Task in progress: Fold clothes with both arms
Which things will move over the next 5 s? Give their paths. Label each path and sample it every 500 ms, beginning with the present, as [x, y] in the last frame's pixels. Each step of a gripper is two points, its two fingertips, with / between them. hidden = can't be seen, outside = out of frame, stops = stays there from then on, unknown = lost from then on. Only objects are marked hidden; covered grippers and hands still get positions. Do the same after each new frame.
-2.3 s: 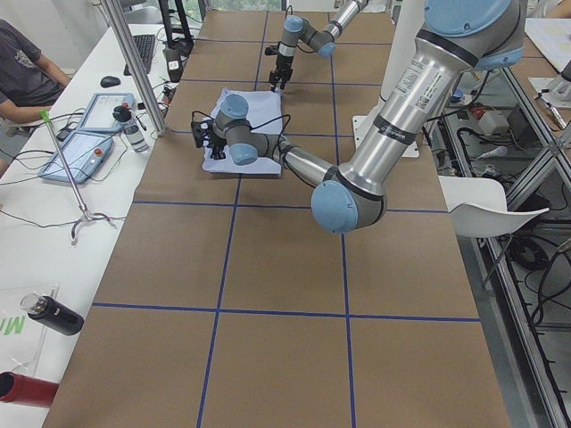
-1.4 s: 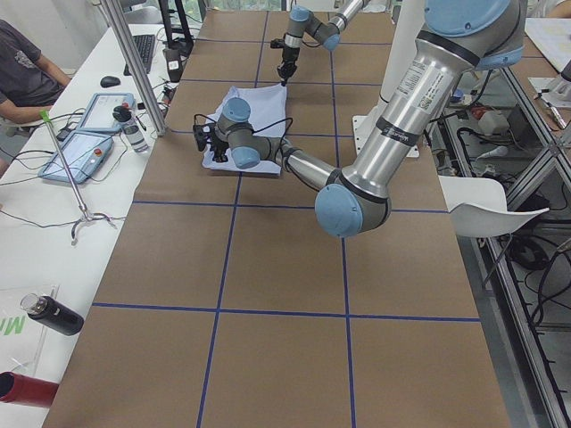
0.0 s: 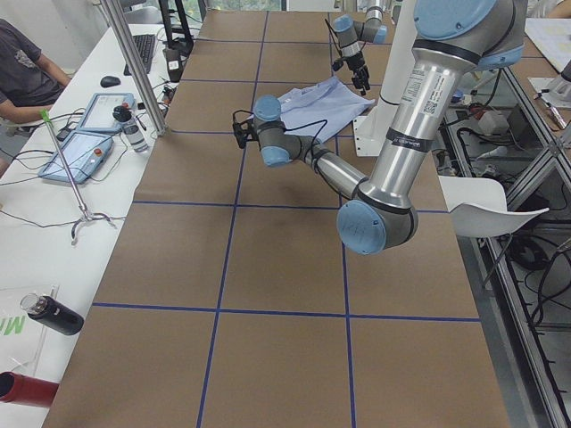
light blue shirt: [312, 111] [312, 111] [312, 111] [311, 111] [310, 111] [298, 117] [285, 124] [275, 130] stops
robot's left gripper: [261, 150]/[257, 140] [288, 158]/[283, 148] [295, 161]/[290, 151] [293, 158]/[291, 154] [271, 153]/[271, 153] [226, 147]/[226, 147] [213, 145]/[213, 144] [227, 148]/[224, 135] stops
robot's right gripper: [366, 95]/[370, 90] [320, 80]/[330, 76] [302, 80]/[313, 77] [300, 80]/[312, 78] [300, 81]/[311, 78] [299, 81]/[311, 79] [293, 89]/[304, 87] [301, 108]/[308, 103] [312, 119]/[310, 109] [316, 120]/[313, 113] [317, 118]/[315, 113]

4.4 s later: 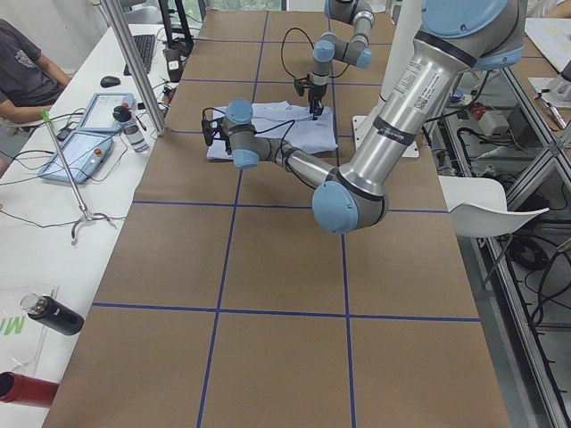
robot's right gripper: [316, 120]/[312, 112] [317, 119]/[315, 113] [316, 114]/[316, 114] [315, 105]/[315, 105] [320, 102]/[320, 102] [323, 106]/[321, 99] [321, 109]/[326, 99] [319, 110]/[329, 104] stops

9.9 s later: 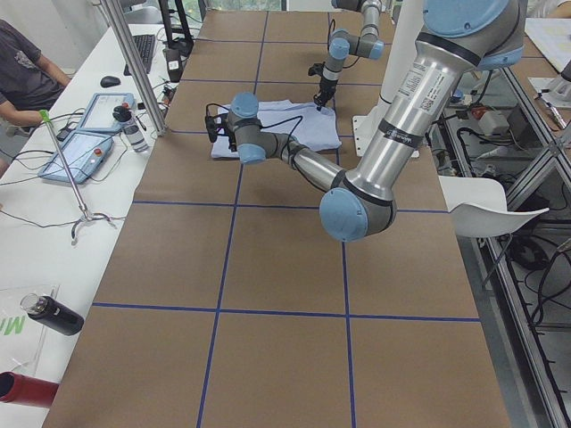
robot's left gripper: [231, 148]/[228, 135] [231, 148]/[228, 135] [234, 148]/[231, 135] [251, 141]/[246, 128] [297, 147]/[291, 135] [327, 152]/[320, 141] [340, 151]/[333, 140] [343, 150]/[337, 141] [338, 143]/[338, 142] [337, 126]/[337, 126] [315, 106]/[315, 106]
robot's right gripper: [318, 110]/[323, 107] [320, 108]/[321, 108] [320, 104]/[321, 104] [323, 102]/[323, 102] [324, 102]/[324, 102] [324, 102]/[324, 102] [324, 102]/[324, 102] [324, 102]/[324, 102] [324, 103]/[324, 102] [323, 100]/[323, 100] [311, 88]/[312, 88]

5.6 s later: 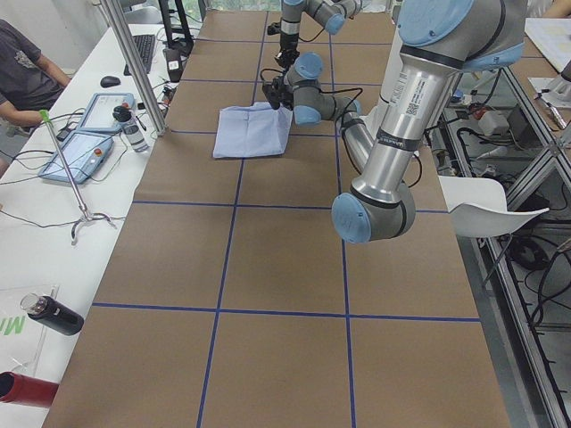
light blue shirt: [258, 125] [252, 125] [247, 126] [244, 126] [243, 126] stops
robot's left gripper: [278, 101]/[278, 101] [250, 113]/[250, 113] [232, 124]/[232, 124] [220, 138]/[220, 138] [217, 146]/[216, 146] [214, 154]/[212, 150] [209, 156]/[203, 143] [208, 159]/[202, 146] [209, 170]/[205, 156] [209, 175]/[205, 161] [212, 182]/[206, 168]
robot's right gripper: [286, 75]/[286, 75] [262, 76]/[263, 76] [243, 81]/[243, 81] [229, 91]/[229, 91] [221, 99]/[221, 99] [213, 105]/[217, 103] [205, 103]/[218, 96] [225, 113]/[237, 107] [236, 119]/[239, 110] [248, 121]/[244, 113] [255, 123]/[249, 116]

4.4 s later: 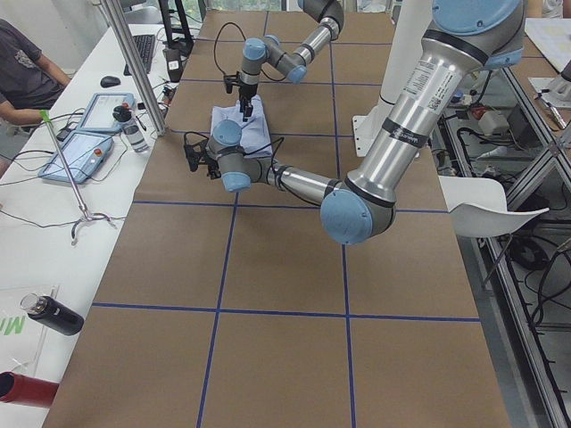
robot's left gripper: [209, 175]/[205, 161] [212, 181]/[206, 167] [212, 187]/[206, 173] [212, 187]/[206, 172] [212, 187]/[206, 172] [212, 187]/[206, 173] [212, 187]/[206, 173] [213, 189]/[206, 174] [213, 190]/[207, 176] [214, 191]/[208, 177] [216, 197]/[214, 182]
robot's right gripper: [246, 121]/[243, 113] [254, 122]/[248, 115] [256, 125]/[251, 119] [252, 122]/[249, 119] [248, 119]/[248, 119] [232, 109]/[231, 109] [218, 105]/[218, 105] [211, 107]/[211, 106] [210, 107]/[208, 104] [207, 101]/[199, 88] [211, 88]/[205, 74]

